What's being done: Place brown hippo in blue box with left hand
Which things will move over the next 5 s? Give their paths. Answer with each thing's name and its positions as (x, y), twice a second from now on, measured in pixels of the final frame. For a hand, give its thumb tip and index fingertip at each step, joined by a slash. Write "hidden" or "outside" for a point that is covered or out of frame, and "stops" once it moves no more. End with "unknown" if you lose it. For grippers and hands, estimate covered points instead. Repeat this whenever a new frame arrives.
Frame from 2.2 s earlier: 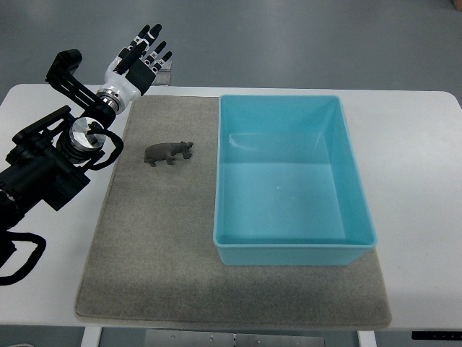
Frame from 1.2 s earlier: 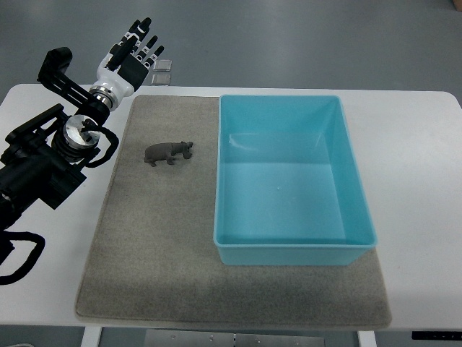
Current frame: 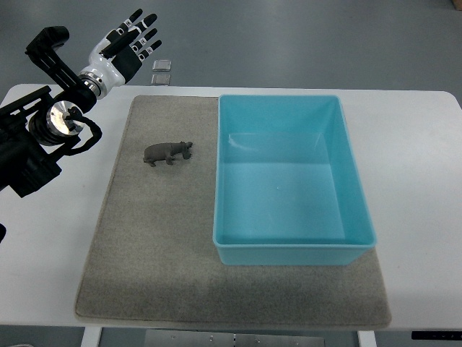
black and white robot hand: (137, 32)/(154, 16) (155, 68)/(169, 40) (172, 105)/(183, 64) (171, 141)/(192, 95) (161, 159)/(190, 116) (158, 164)/(189, 124) (156, 168)/(189, 129) (158, 171)/(192, 132) (161, 173)/(194, 138) (162, 168)/(186, 147) (162, 162)/(183, 145)

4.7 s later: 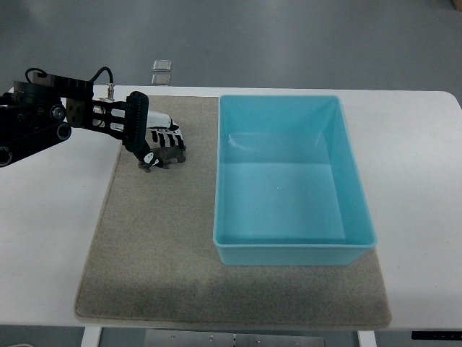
brown toy hippo: (162, 156) (161, 152) (184, 113) (212, 97) (258, 123) (276, 139) (274, 157) (272, 169) stops
black and white robot hand: (162, 166)/(183, 148) (163, 160)/(184, 143) (185, 122)/(206, 102) (210, 106)/(234, 85) (255, 133)/(282, 112) (272, 150)/(301, 128) (269, 160)/(306, 128) (258, 138)/(292, 100) (243, 90)/(255, 60) (228, 43)/(218, 20) (200, 13)/(205, 2)

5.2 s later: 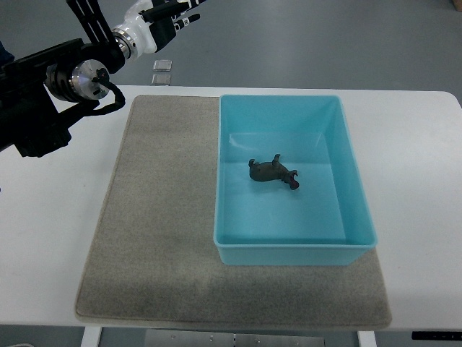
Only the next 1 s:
black and white robot hand: (188, 6)/(205, 0) (136, 0)/(151, 0) (134, 14)/(149, 0)

